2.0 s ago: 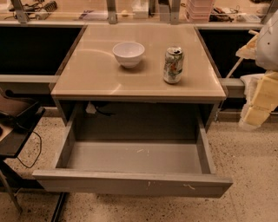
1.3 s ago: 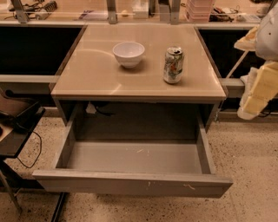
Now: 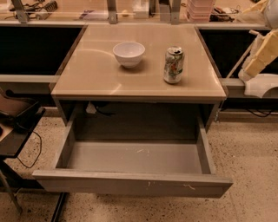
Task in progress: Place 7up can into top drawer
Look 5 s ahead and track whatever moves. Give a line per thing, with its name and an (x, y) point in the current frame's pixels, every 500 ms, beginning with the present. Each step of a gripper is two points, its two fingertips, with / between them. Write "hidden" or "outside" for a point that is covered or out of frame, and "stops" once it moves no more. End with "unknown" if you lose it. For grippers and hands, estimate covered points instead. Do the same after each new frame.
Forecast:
robot gripper: (243, 78)/(236, 17) (223, 70)/(219, 20) (189, 56)/(183, 26) (188, 57)/(184, 31) (184, 63)/(183, 36) (179, 67)/(182, 42) (176, 69)/(176, 46) (174, 70)/(175, 46) (170, 73)/(173, 49) (166, 74)/(170, 53) (164, 68)/(168, 55)

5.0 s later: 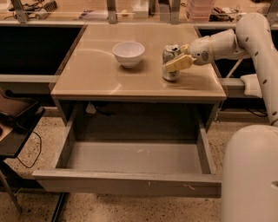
7up can: (172, 63) (172, 64) (185, 58) (203, 41) (207, 27) (200, 29) (189, 48) (175, 85) (165, 97) (156, 109) (150, 124)
robot gripper: (164, 68)/(168, 55) (165, 69)/(168, 56) (178, 65)/(182, 49) (192, 51)/(197, 31) (194, 43)/(199, 18) (186, 43)/(192, 19) (173, 62)/(179, 38) (162, 100)/(168, 76) (154, 110)/(159, 88) (146, 119)/(149, 101) (142, 135)/(144, 117)

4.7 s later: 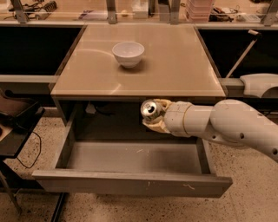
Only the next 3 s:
7up can: (152, 113) (149, 129) (144, 141) (141, 147) (139, 147) (138, 149) (137, 150)
robot gripper: (144, 123)/(146, 105) (141, 141)/(143, 123) (138, 153)/(139, 134) (136, 159)/(136, 141) (134, 160)/(135, 141) (134, 163)/(135, 141) (133, 165)/(134, 141)

